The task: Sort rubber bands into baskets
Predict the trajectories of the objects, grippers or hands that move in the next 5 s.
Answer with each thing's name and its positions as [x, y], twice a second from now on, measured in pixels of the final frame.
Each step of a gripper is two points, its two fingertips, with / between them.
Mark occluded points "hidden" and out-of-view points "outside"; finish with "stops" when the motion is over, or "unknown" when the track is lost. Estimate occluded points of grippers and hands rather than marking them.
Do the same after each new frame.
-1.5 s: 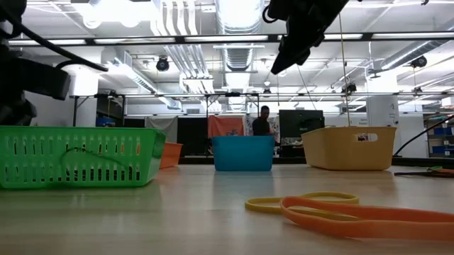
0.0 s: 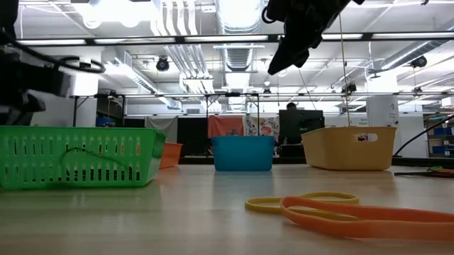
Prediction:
green rubber band: hidden [45, 120] [109, 73] [170, 55] [207, 48] [227, 40] [231, 46] [282, 107] [305, 117] [328, 127] hidden
robot's left gripper: [2, 173]/[2, 173] [49, 115]/[49, 115] [118, 45]/[118, 45] [178, 43]/[178, 43] [212, 27]/[212, 27] [226, 23]/[226, 23] [224, 28]/[225, 27] [203, 49]/[208, 49] [198, 51]/[203, 50] [198, 52]/[203, 51] [177, 68]/[179, 64]
robot's right gripper: [273, 67]/[272, 71] [263, 78]/[262, 81] [239, 46]/[239, 49] [238, 35]/[238, 42] [227, 33]/[227, 49] [209, 41]/[210, 54] [210, 51]/[210, 51] [281, 101]/[281, 101] [333, 122]/[334, 122] [328, 122]/[334, 121] [308, 103]/[314, 103]

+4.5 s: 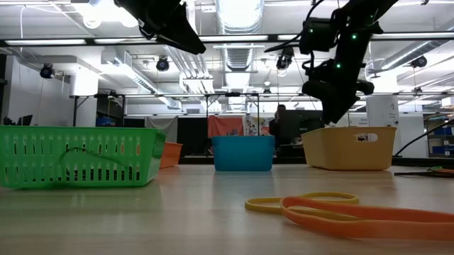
green rubber band: hidden hidden hidden hidden hidden hidden hidden hidden [62, 86] [130, 21] [192, 15]
robot's left gripper: [198, 52]/[203, 51] [177, 68]/[179, 64] [91, 69]/[87, 65] [27, 100]/[20, 100] outside outside outside [18, 143]/[18, 143] [66, 77]/[66, 77] [136, 22]/[136, 22] outside
robot's right gripper: [328, 122]/[334, 121] [308, 103]/[314, 103] [295, 88]/[299, 90] [295, 88]/[298, 90] [300, 99]/[303, 100] [299, 98]/[302, 99] [298, 98]/[301, 99] [298, 98]/[301, 99] [298, 98]/[301, 99] [271, 74]/[272, 77] [263, 43]/[262, 52]

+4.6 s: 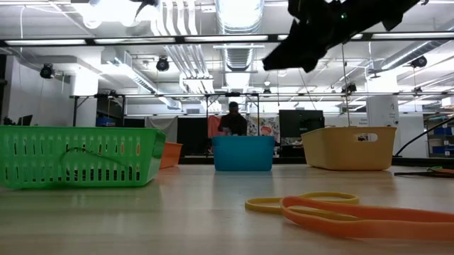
green rubber band: [144, 8] [204, 17] [214, 21] [224, 25] [235, 34] [260, 64] [320, 99] hidden hidden hidden hidden
robot's left gripper: [151, 5]/[151, 5] outside outside outside [235, 10]/[236, 9] [219, 28]/[226, 19] [215, 33]/[222, 24] [215, 34]/[221, 25] [216, 35]/[220, 23] [252, 43]/[256, 27] [294, 80]/[306, 71]
robot's right gripper: [265, 63]/[266, 67] [264, 39]/[262, 50] [245, 18]/[244, 31] [216, 22]/[220, 32] [220, 34]/[220, 35] [253, 80]/[253, 80] [341, 111]/[341, 111] [333, 118]/[338, 114] [325, 110]/[334, 106] [317, 52]/[321, 58] outside/[351, 17]

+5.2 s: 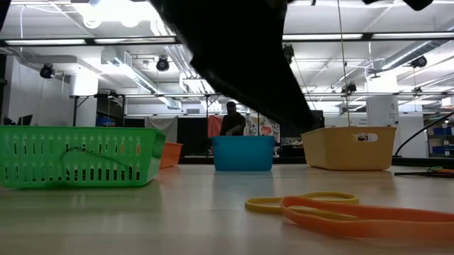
yellow rubber band: [304, 205] [303, 201] [303, 198] [311, 192] [346, 183] [366, 197] [366, 197] [366, 197] [349, 187] [311, 154] [282, 89]
robot's left gripper: [294, 112]/[308, 110] [306, 170]/[323, 178] [302, 202]/[315, 211] [310, 171]/[310, 171] [298, 69]/[298, 69] [318, 41]/[318, 41] [335, 137]/[358, 137] [327, 185]/[348, 192] [326, 181]/[326, 181] [312, 124]/[312, 124] [279, 65]/[279, 65]
robot's right gripper: outside/[365, 0] outside/[366, 3] outside/[366, 5] outside/[361, 11] outside/[358, 12] [363, 21]/[354, 32] outside/[359, 14] outside/[359, 15] [369, 1]/[359, 16] [372, 22]/[361, 34] [373, 47]/[363, 56]

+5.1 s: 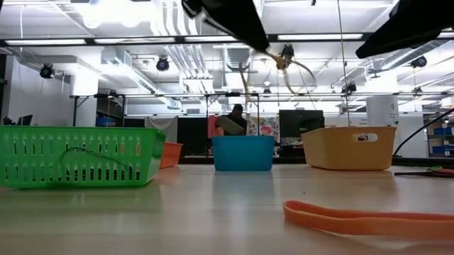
yellow rubber band: [277, 76] [243, 72] [233, 107] [234, 125] hidden hidden hidden hidden hidden hidden hidden
robot's left gripper: [268, 53]/[268, 53] [238, 52]/[238, 52] [243, 88]/[243, 88] [242, 109]/[242, 109] [225, 72]/[225, 72] [182, 32]/[182, 32] [179, 34]/[179, 34] [180, 34]/[180, 34] [187, 40]/[187, 40] [193, 26]/[193, 26] [193, 27]/[193, 27]
robot's right gripper: [368, 45]/[360, 53] [335, 60]/[335, 63] [303, 76]/[309, 73] [298, 86]/[304, 83] [304, 84]/[307, 88] [399, 112]/[407, 119] [411, 141]/[417, 140] [426, 170]/[427, 163] [427, 181]/[425, 177] [379, 153]/[379, 153] [380, 141]/[380, 141]

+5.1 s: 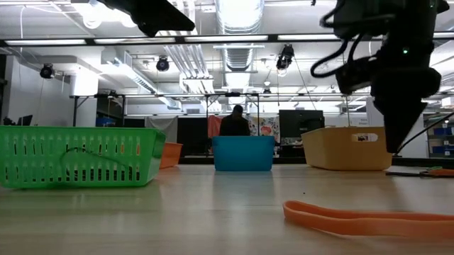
black rubber band: [418, 174] [418, 174] [415, 174] [405, 167] [363, 136] [322, 105] [302, 66] [279, 46] [267, 39] [263, 33] [250, 40]
orange rubber band: [440, 172] [440, 172] [440, 172] [429, 171] [372, 164] [316, 157] [298, 170] [300, 175] stops
robot's left gripper: [193, 27]/[193, 27] [193, 29]/[193, 29] [193, 29]/[193, 29] [193, 29]/[193, 29] [193, 29]/[193, 29] [199, 26]/[199, 26] [210, 29]/[210, 27] [224, 18]/[223, 8] [251, 28]/[249, 9] [271, 21]/[268, 7] [265, 19]/[265, 19]
robot's right gripper: [389, 148]/[389, 148] [407, 181]/[408, 173] [415, 187]/[413, 181] [413, 184]/[413, 184] [397, 155]/[397, 155] [310, 76]/[310, 77] [289, 46]/[289, 46] [273, 8]/[273, 9] outside outside outside

